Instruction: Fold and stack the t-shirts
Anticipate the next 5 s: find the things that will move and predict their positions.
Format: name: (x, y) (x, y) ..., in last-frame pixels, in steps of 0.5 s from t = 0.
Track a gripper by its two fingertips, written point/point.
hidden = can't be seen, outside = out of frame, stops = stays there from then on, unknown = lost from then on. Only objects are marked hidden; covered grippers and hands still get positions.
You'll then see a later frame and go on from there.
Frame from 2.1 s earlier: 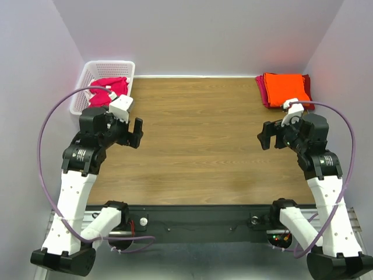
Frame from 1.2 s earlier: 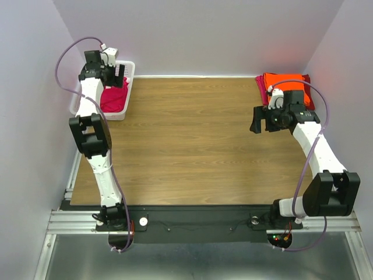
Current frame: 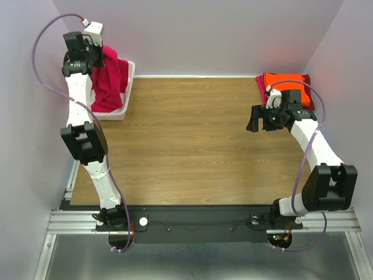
pink-red t-shirt: (108, 80) (150, 65) (202, 131) (202, 148) (202, 148) (196, 150) (193, 151) (192, 151) stops
robot's left gripper: (103, 57)/(104, 57) (153, 28)/(155, 28) (146, 79)/(161, 85) (148, 118)/(160, 129) (161, 128)/(168, 135) (153, 148)/(158, 153) (181, 118)/(187, 130) (211, 140)/(216, 153) (217, 141)/(218, 145) (202, 114)/(202, 114) (165, 94)/(165, 94)
robot's right gripper: (247, 128)/(263, 126) (246, 126)/(262, 124) (248, 124)/(264, 122) (247, 146)/(261, 144) (245, 154)/(255, 154) (252, 149)/(252, 149) (246, 144)/(251, 143) (242, 152)/(247, 152) (244, 153)/(244, 153) (251, 151)/(251, 151) (252, 144)/(257, 143)

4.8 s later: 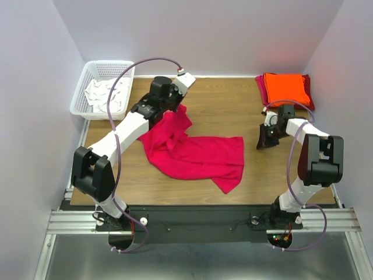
pink-red t-shirt: (190, 150) (189, 149) (189, 149) (189, 149) (189, 148) (189, 148) (193, 139) (202, 120) (195, 99) (192, 96) (191, 104)
robot's left gripper: (179, 98)/(179, 98) (156, 86)/(156, 86) (158, 92)/(158, 92) (154, 91)/(154, 91) (151, 91)/(151, 91) (148, 88)/(148, 88) (136, 68)/(136, 68) (127, 51)/(127, 51) (106, 32)/(106, 32) (70, 27)/(70, 27) (96, 13)/(96, 13)
robot's right gripper: (257, 148)/(257, 148) (240, 151)/(244, 149) (237, 168)/(239, 164) (238, 165)/(241, 161) (240, 160)/(241, 160) (241, 154)/(241, 154) (260, 124)/(260, 124) (279, 94)/(279, 94) (292, 71)/(292, 71) (325, 49)/(325, 49) (296, 45)/(296, 45)

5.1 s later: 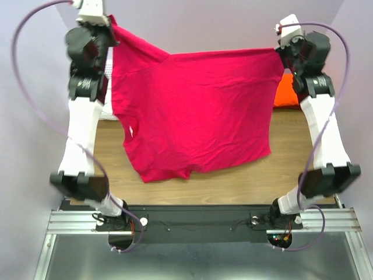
pink-red t-shirt: (191, 107) (204, 35) (192, 64) (190, 89) (194, 104) (196, 124) stops
robot's left gripper: (108, 16)/(108, 16) outside (123, 44)/(123, 44) (131, 81)/(131, 81) (132, 126)/(132, 127) (130, 146)/(134, 159) (141, 133)/(145, 138) (155, 152)/(159, 160) (158, 161)/(158, 161) (171, 164)/(173, 172) (153, 155)/(158, 163)
robot's right gripper: (290, 45)/(290, 45) outside (271, 56)/(271, 56) (264, 82)/(264, 82) (270, 115)/(270, 115) (265, 143)/(272, 131) (254, 136)/(258, 133) (254, 137)/(258, 134) (255, 139)/(258, 137) (255, 140)/(258, 138) (255, 144)/(259, 141)

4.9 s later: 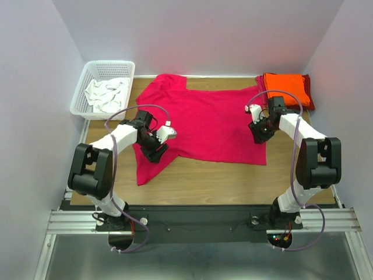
pink-red t-shirt: (196, 124) (196, 124) (196, 124) (196, 125) (196, 125) (197, 133) (197, 139) (197, 143) (196, 149) stops
robot's left gripper: (154, 154)/(159, 162) (156, 156)/(159, 161) (160, 160)/(160, 160) (174, 162)/(176, 171) (146, 138)/(149, 142) (138, 162)/(140, 164) (143, 142)/(146, 147) (141, 157)/(144, 161) (146, 129)/(150, 137) (153, 83)/(161, 87) (152, 84)/(162, 87)
robot's right gripper: (255, 142)/(259, 140) (256, 144)/(259, 141) (256, 144)/(259, 141) (258, 146)/(261, 143) (258, 152)/(261, 149) (267, 164)/(270, 161) (259, 146)/(262, 144) (260, 155)/(263, 152) (267, 130)/(271, 128) (260, 109)/(264, 108) (258, 106)/(264, 106)

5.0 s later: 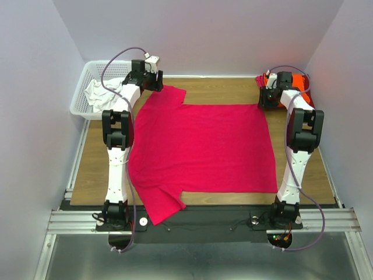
robot's left gripper: (152, 84)/(162, 87) (150, 83)/(162, 83) (152, 89)/(162, 87) (158, 90)/(161, 89) (160, 91)/(160, 91) (160, 91)/(160, 91) (158, 87)/(158, 87) (155, 80)/(155, 80) (150, 84)/(150, 84) (147, 95)/(147, 95) (144, 116)/(144, 116)
robot's right gripper: (258, 106)/(264, 106) (257, 106)/(262, 106) (256, 106)/(262, 106) (257, 106)/(262, 106) (257, 106)/(262, 106) (259, 104)/(260, 104) (255, 103)/(255, 103) (257, 99)/(257, 99) (264, 100)/(264, 100) (266, 104)/(266, 104) (267, 114)/(267, 114)

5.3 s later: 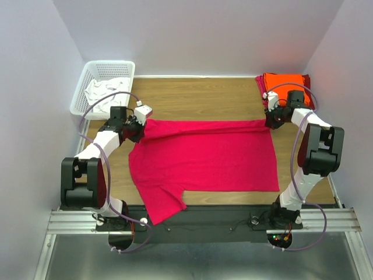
robot's left gripper: (143, 135)/(143, 135) (142, 142)/(145, 146) (143, 126)/(149, 132) (141, 135)/(148, 140) (134, 139)/(140, 143) (137, 141)/(143, 143) (137, 141)/(143, 143) (139, 141)/(141, 142) (136, 140)/(140, 141) (136, 142)/(140, 143) (138, 140)/(138, 140)
robot's right gripper: (266, 125)/(266, 125) (264, 132)/(268, 128) (263, 121)/(268, 117) (211, 115)/(215, 112) (178, 117)/(182, 116) (165, 123)/(169, 122) (161, 124)/(165, 122) (161, 126)/(161, 126) (161, 128)/(161, 128) stops

